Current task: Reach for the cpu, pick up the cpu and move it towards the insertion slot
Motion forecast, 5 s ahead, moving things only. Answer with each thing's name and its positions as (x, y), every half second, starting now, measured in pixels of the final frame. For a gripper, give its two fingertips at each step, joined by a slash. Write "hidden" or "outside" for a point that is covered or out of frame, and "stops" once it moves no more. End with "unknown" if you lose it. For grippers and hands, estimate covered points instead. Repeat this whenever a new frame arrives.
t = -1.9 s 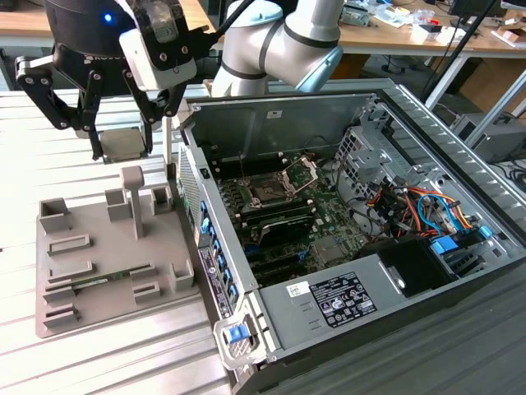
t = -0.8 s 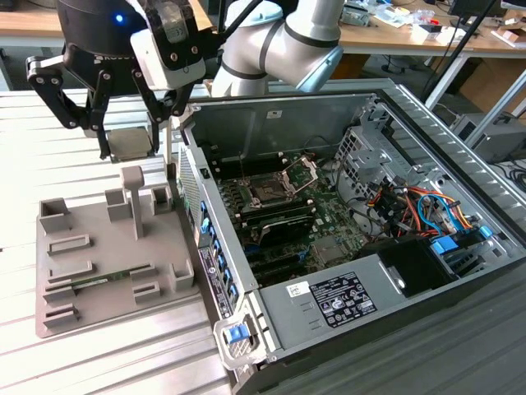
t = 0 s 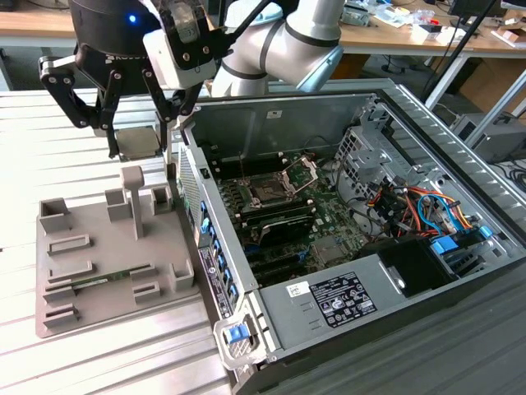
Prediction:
square silver CPU: (138, 143) (141, 143) (145, 143) (148, 142) (150, 142) (155, 142) (157, 141) (159, 141) (163, 140) (166, 140) (169, 140)
gripper: (158, 142)/(116, 148) (161, 141)/(120, 147) (165, 141)/(123, 147) (168, 141)/(127, 147) (171, 140)/(130, 146) (174, 140)/(133, 146) (176, 140)/(136, 146) (178, 140)/(138, 146) (181, 139)/(142, 145) (185, 139)/(145, 145) (187, 139)/(148, 144)

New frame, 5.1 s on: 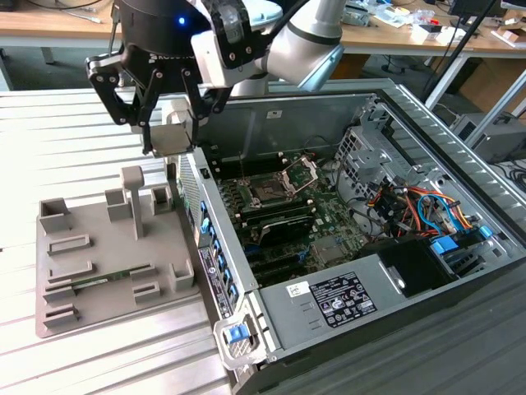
square silver CPU: (170, 140) (173, 139) (177, 139) (180, 139) (183, 138) (184, 138) (186, 138) (189, 138) (193, 138) (196, 137) (198, 137)
gripper: (188, 139)/(149, 144) (190, 139)/(152, 144) (194, 138)/(156, 144) (197, 138)/(159, 143) (199, 138)/(161, 143) (201, 138)/(164, 143) (203, 137)/(165, 143) (206, 137)/(169, 142) (208, 137)/(171, 142) (211, 137)/(174, 142) (214, 136)/(177, 142)

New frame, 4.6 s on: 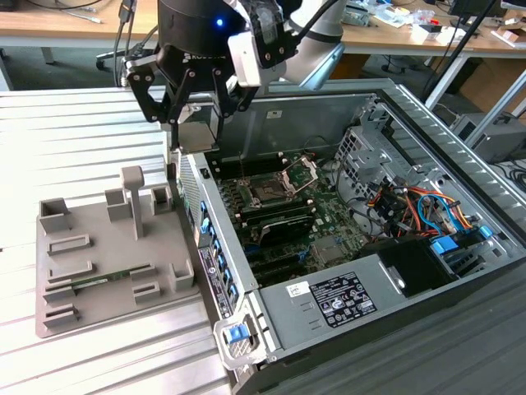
square silver CPU: (196, 137) (199, 137) (201, 137) (204, 136) (206, 136) (209, 136) (212, 136) (214, 136) (216, 135) (218, 135) (221, 135)
gripper: (212, 137)/(175, 142) (214, 136)/(178, 142) (217, 136)/(180, 141) (220, 136)/(183, 141) (222, 136)/(187, 141) (224, 135)/(189, 141) (227, 135)/(191, 140) (229, 135)/(194, 140) (231, 135)/(196, 140) (233, 135)/(198, 140) (235, 134)/(201, 140)

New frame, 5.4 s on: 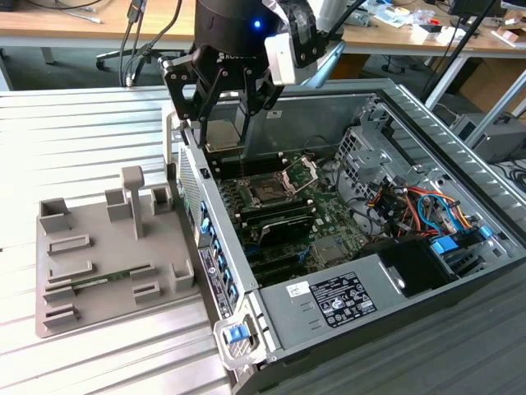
square silver CPU: (222, 135) (226, 134) (229, 134) (232, 134) (235, 133) (238, 133) (241, 133) (243, 133) (246, 133) (249, 132) (253, 132)
gripper: (237, 134)/(202, 139) (240, 134)/(206, 139) (244, 134)/(210, 139) (247, 133)/(213, 138) (250, 133)/(217, 138) (254, 133)/(221, 138) (256, 133)/(223, 137) (259, 132)/(226, 137) (261, 132)/(228, 137) (263, 132)/(231, 137) (267, 132)/(235, 136)

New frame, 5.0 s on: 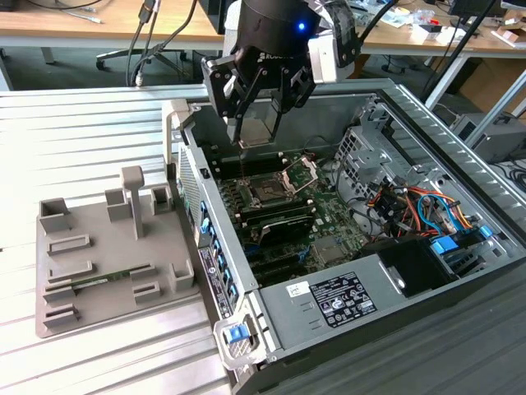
square silver CPU: (253, 132) (256, 132) (260, 131) (263, 131) (266, 131) (269, 130) (281, 129) (289, 128) (292, 128) (295, 128) (299, 128)
gripper: (267, 132)/(235, 136) (270, 131)/(239, 136) (273, 131)/(242, 136) (276, 131)/(245, 135) (279, 130)/(248, 135) (282, 130)/(252, 135) (293, 129)/(264, 134) (302, 128)/(273, 133) (304, 128)/(276, 132) (307, 128)/(279, 132) (310, 128)/(282, 132)

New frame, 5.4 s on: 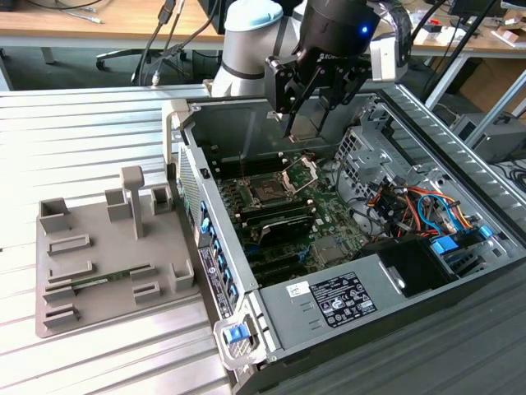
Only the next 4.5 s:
square silver CPU: (302, 128) (303, 127) (305, 127) (307, 127) (309, 126) (312, 126) (314, 126) (317, 126) stops
gripper: (312, 127)/(284, 132) (314, 127)/(286, 132) (316, 127)/(288, 131) (318, 127)/(290, 131) (319, 127)/(292, 131) (322, 126)/(295, 131) (324, 126)/(297, 130) (326, 126)/(300, 130) (329, 126)/(303, 130) (331, 126)/(304, 130)

